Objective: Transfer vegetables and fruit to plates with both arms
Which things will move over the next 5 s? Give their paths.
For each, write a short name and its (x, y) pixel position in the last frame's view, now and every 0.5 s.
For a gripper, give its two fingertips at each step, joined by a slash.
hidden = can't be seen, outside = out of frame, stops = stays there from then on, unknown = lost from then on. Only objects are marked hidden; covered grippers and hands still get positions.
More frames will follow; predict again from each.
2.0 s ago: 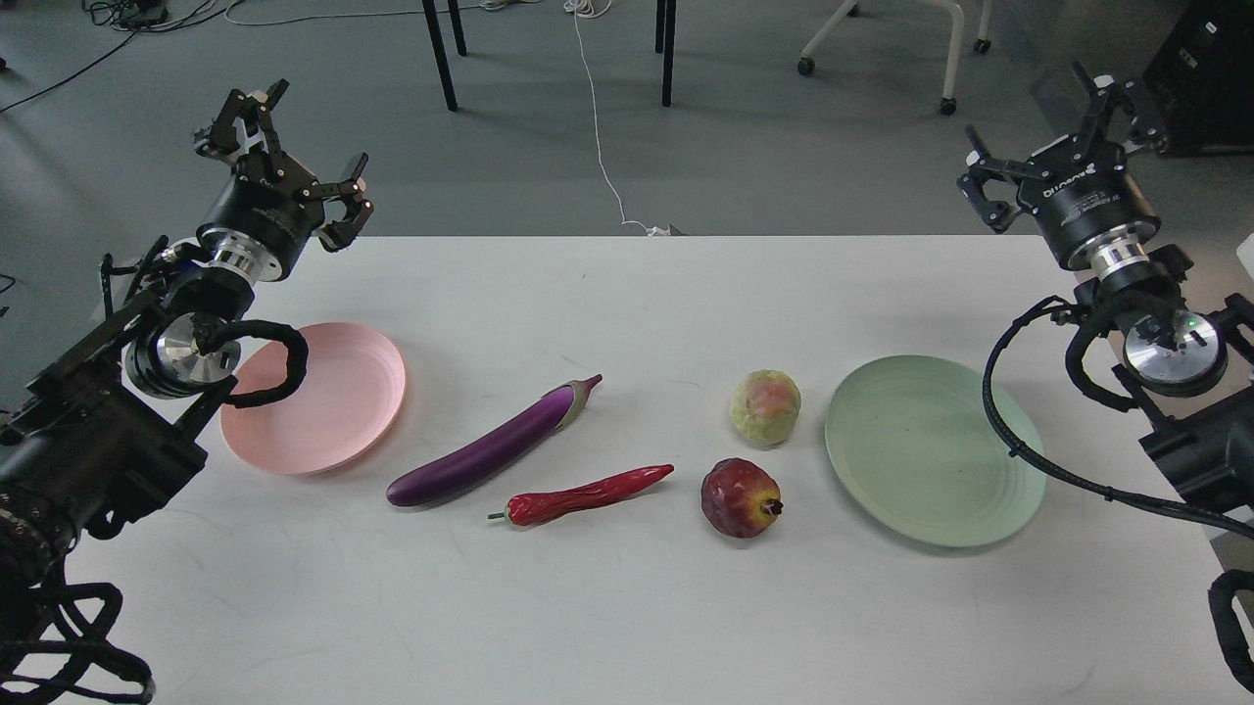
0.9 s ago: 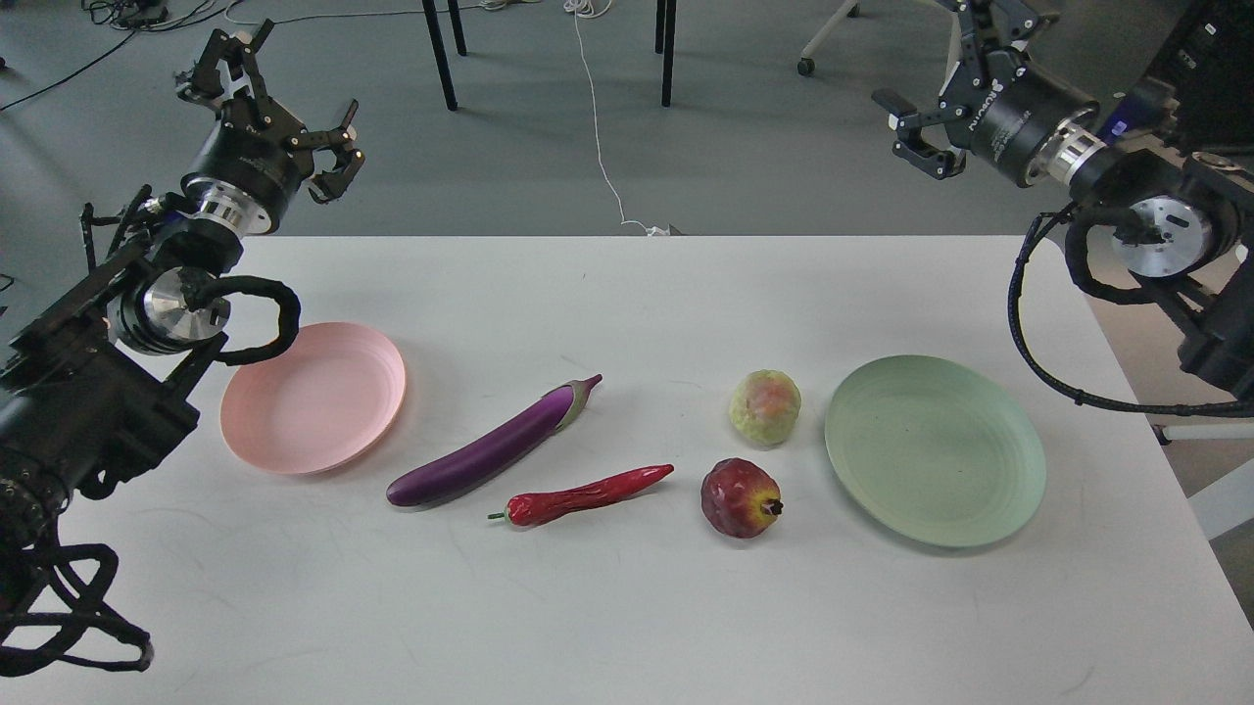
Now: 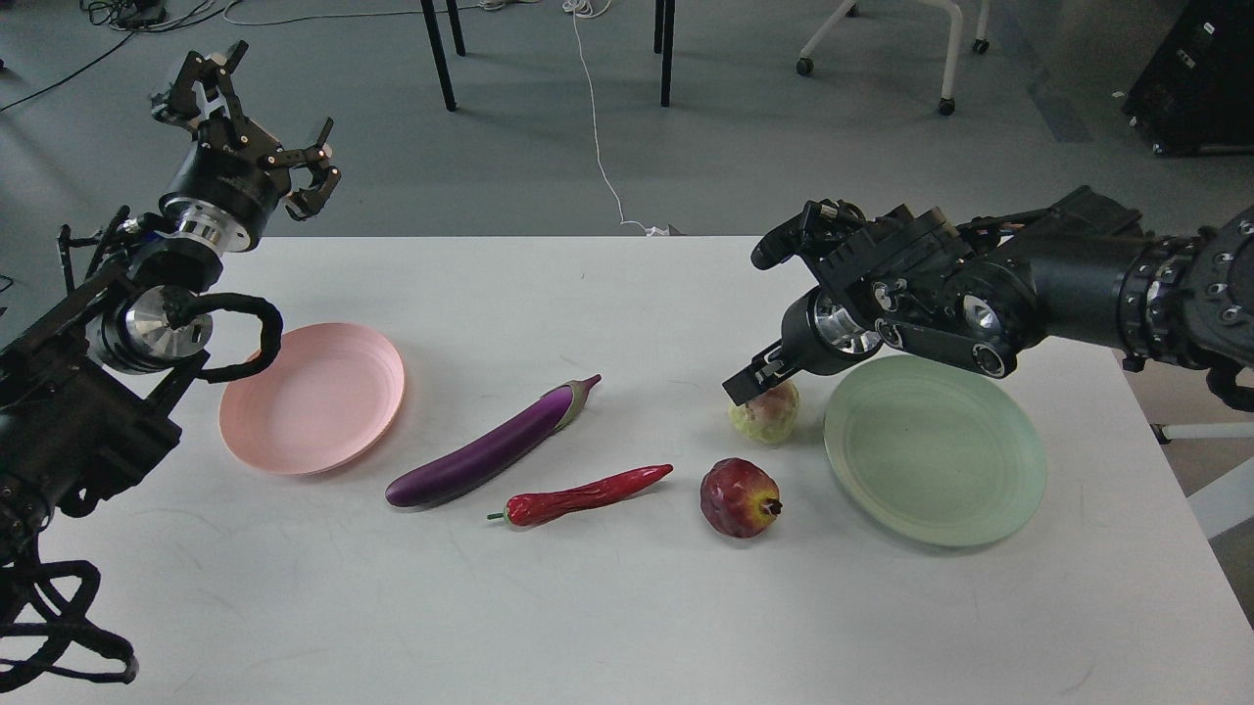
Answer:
yellow-green peach: (764, 407) (768, 409) (938, 361) (973, 415) stops
dark red pomegranate: (741, 497) (741, 497) (741, 497) (741, 497) (741, 497) (741, 497) (730, 505) (847, 423) (899, 462) stops
robot's left gripper: (244, 49)/(326, 117) (221, 39)/(307, 107) (205, 33)/(293, 102) (208, 35)/(296, 104) (206, 33)/(294, 102) (195, 30)/(284, 100) (178, 30)/(269, 100) (175, 29)/(266, 99) (196, 35)/(283, 105) (196, 32)/(283, 103) (359, 42)/(385, 131)
robot's right gripper: (734, 391)/(786, 357) (747, 414)/(775, 396) (899, 355)/(933, 338) (947, 422)/(1013, 394) (829, 371)/(890, 344) (718, 488)/(767, 445) (704, 515)/(727, 491) (805, 417)/(831, 395) (868, 473)/(922, 432) (831, 257)/(894, 251) (881, 6)/(890, 84)

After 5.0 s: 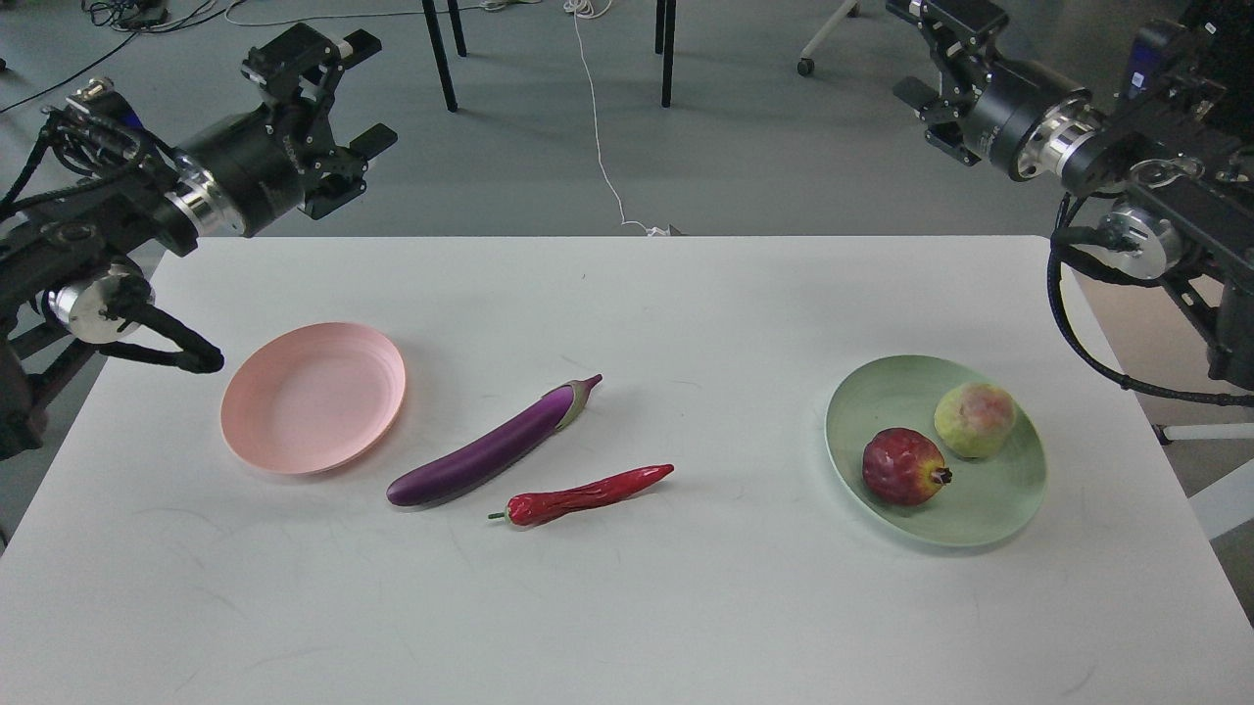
red chili pepper: (582, 495) (582, 495) (581, 494) (574, 471) (561, 389) (369, 348) (332, 392) stops
long purple eggplant: (494, 446) (494, 446) (494, 446) (494, 446) (494, 446) (494, 446) (494, 447) (496, 448) (508, 461) (517, 458) (466, 408)
robot's left gripper: (365, 44)/(388, 132) (635, 301)/(585, 277) (597, 515)/(574, 463) (569, 506)/(562, 493) (535, 407)/(531, 400) (328, 377)/(299, 362) (370, 389)/(324, 363) (467, 455)/(437, 414) (488, 481)/(459, 440) (493, 488)/(483, 473) (469, 433)/(464, 425)
robot's right gripper: (887, 3)/(893, 82) (1090, 14)/(1005, 93) (1092, 142)/(1008, 203) (1071, 144)/(988, 204) (1076, 141)/(993, 201) (1067, 139)/(985, 200) stops

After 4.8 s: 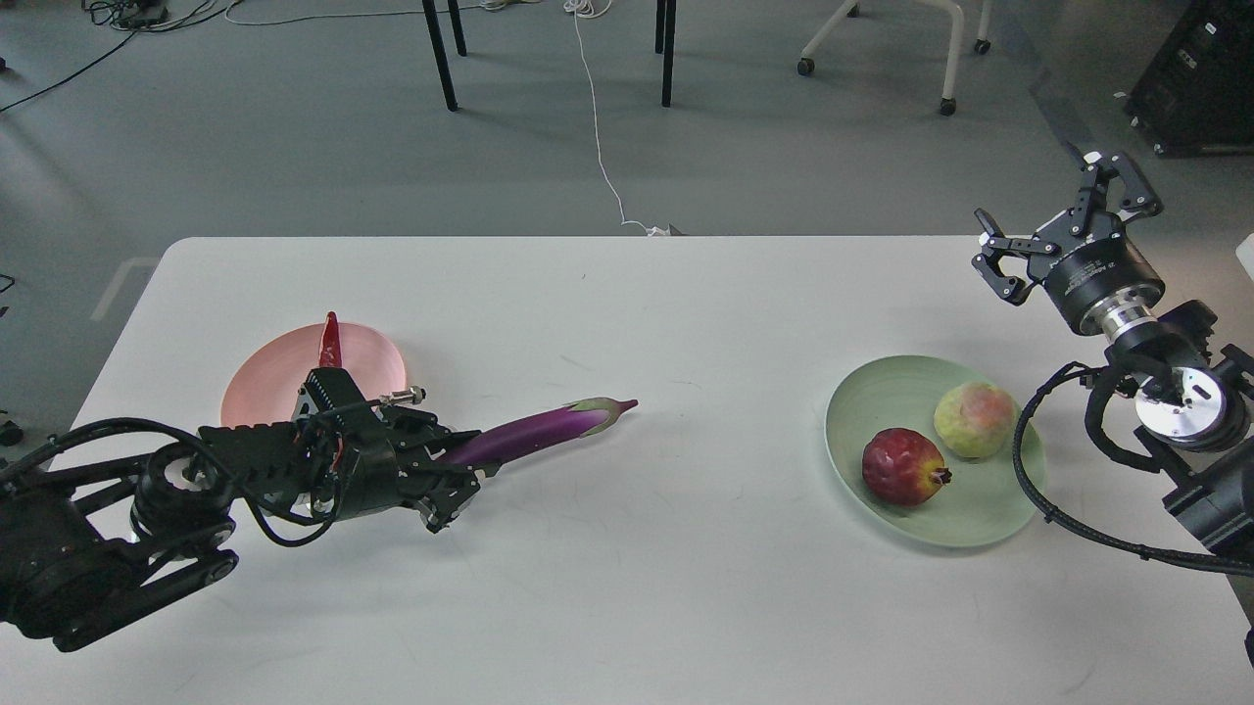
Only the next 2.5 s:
long purple eggplant: (517, 439) (351, 339) (323, 362) (306, 371) stops
robot's left gripper: (487, 471)/(483, 466) (338, 375)/(330, 369) (281, 387)/(248, 374) (318, 390)/(257, 365) (352, 102)/(324, 150) (273, 2)/(342, 84)
robot's right gripper: (1064, 147)/(984, 208) (1066, 146)/(985, 207) (1061, 148)/(981, 209) (1062, 147)/(982, 209) (1110, 99)/(1018, 160) (1158, 72)/(1049, 123)

